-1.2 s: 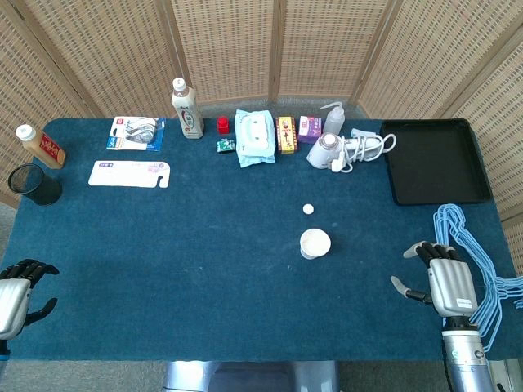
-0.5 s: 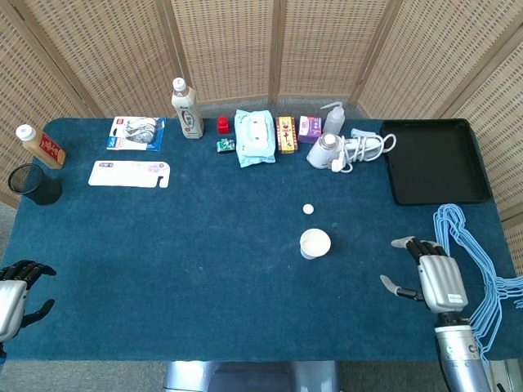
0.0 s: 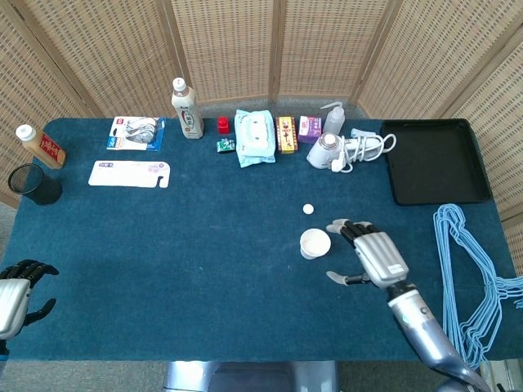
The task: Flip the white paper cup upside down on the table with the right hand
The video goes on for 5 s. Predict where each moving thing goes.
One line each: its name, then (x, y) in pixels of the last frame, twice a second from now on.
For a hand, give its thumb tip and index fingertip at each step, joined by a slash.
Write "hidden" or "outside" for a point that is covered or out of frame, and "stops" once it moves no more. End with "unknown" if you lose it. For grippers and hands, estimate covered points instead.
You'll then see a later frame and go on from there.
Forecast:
white paper cup: (315, 243) (315, 243) (314, 244) (313, 246) (307, 247) (298, 246) (300, 245) (310, 242) stops
right robot hand: (328, 273)/(327, 228) (308, 264)/(307, 225) (304, 260)/(303, 225) (307, 259)/(306, 228) (302, 255)/(304, 228) (291, 249)/(299, 228) (297, 248)/(302, 228) (310, 251)/(309, 213) (297, 266)/(292, 232) (296, 263)/(288, 234) (302, 261)/(292, 232)

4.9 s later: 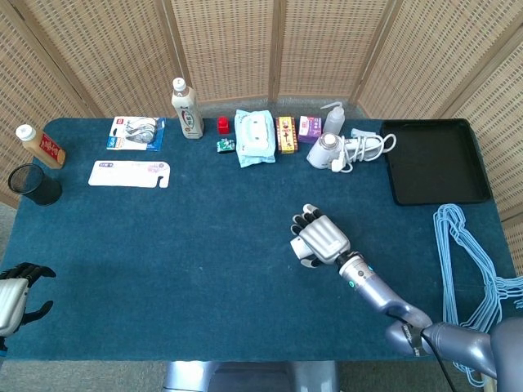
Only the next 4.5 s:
white paper cup: (310, 242) (309, 243) (303, 231) (296, 215) (300, 205) (305, 201) (310, 202) stops
right robot hand: (302, 261)/(293, 232) (302, 259)/(290, 234) (295, 244)/(294, 221) (290, 222)/(293, 200) (293, 210)/(298, 190) (297, 206)/(303, 186) (301, 205)/(311, 182) (310, 206)/(321, 175) (330, 220)/(336, 187) (365, 248)/(373, 227)

